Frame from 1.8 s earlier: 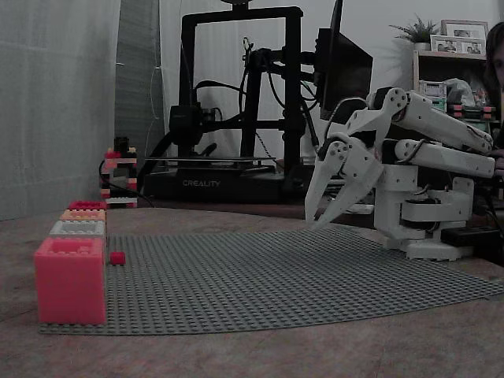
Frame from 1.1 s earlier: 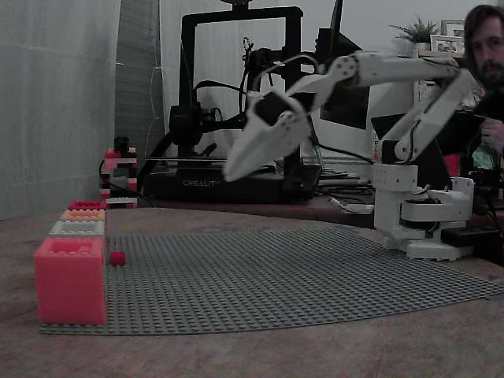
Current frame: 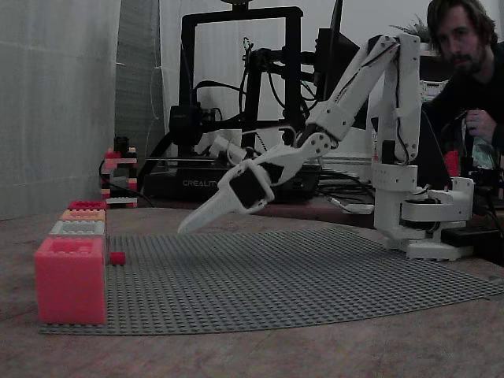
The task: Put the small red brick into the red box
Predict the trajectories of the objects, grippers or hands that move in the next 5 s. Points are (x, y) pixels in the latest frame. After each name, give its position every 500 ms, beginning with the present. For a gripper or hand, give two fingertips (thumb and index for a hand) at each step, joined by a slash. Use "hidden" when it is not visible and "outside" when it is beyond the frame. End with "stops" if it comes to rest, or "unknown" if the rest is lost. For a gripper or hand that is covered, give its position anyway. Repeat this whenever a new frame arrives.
small red brick: (117, 258) (117, 258) (117, 258) (117, 258) (117, 258) (117, 258) (117, 258) (117, 258) (119, 247) (131, 213) (138, 185)
human hand on the right: (471, 111)/(465, 117) (463, 111)/(456, 118) (460, 111)/(453, 119) (459, 111)/(452, 119) (457, 112)/(451, 120) (456, 112)/(450, 120) (455, 113)/(449, 120) (456, 112)/(450, 120) (461, 110)/(454, 118) (472, 108)/(464, 115) (474, 109)/(466, 117)
human hand on the left: outside outside outside (373, 159)/(370, 171) (371, 159)/(368, 172) (370, 160)/(366, 173) (369, 160)/(365, 174) (369, 159)/(365, 173) (371, 153)/(368, 166) (373, 147)/(371, 158) outside
gripper: (179, 231)/(178, 234) (146, 240)/(141, 243) (135, 246)/(128, 248) (127, 247)/(119, 247) (126, 257)/(119, 258) (114, 253)/(106, 252) (113, 255)/(106, 255) (115, 258)/(113, 258) (117, 259)/(114, 259) (126, 215)/(123, 213) (148, 188)/(144, 183)

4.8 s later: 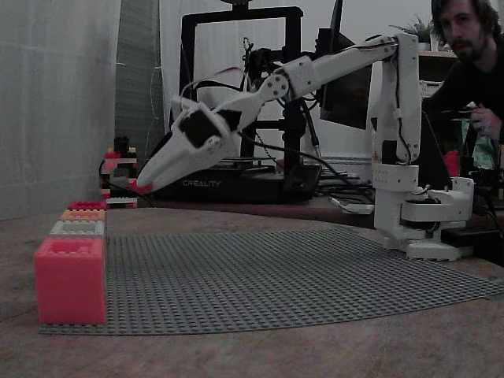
small red brick: (143, 186) (130, 183) (116, 181) (102, 178) hidden hidden hidden hidden hidden hidden hidden
human hand on the right: (478, 108)/(470, 116) (469, 109)/(460, 118) (459, 111)/(451, 119) (450, 113)/(441, 121) (449, 113)/(440, 121) (448, 113)/(439, 121) (464, 109)/(456, 117) (489, 116)/(481, 124) (500, 135)/(494, 141) (501, 145)/(496, 150) (501, 149)/(495, 153)
human hand on the left: outside outside outside (370, 143)/(368, 152) (369, 142)/(367, 151) (368, 141)/(366, 150) outside (449, 147)/(446, 154) (455, 154)/(451, 161) outside outside
gripper: (143, 189)/(140, 186) (141, 171)/(134, 164) (122, 180)/(115, 174) (104, 182)/(97, 176) (95, 189)/(89, 182) (93, 199)/(79, 184) (102, 164)/(100, 162) (194, 163)/(193, 162) (300, 212)/(300, 212) (308, 221)/(308, 221) (313, 227)/(313, 227)

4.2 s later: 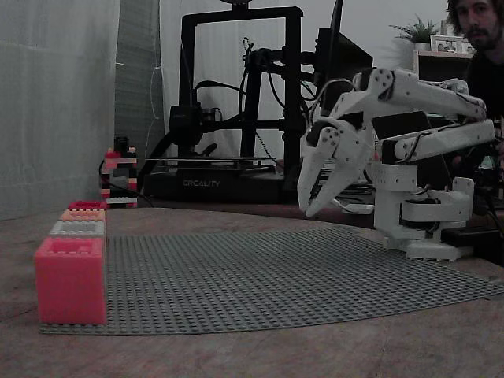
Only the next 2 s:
gripper: (304, 211)/(304, 211) (312, 225)/(312, 225) stops

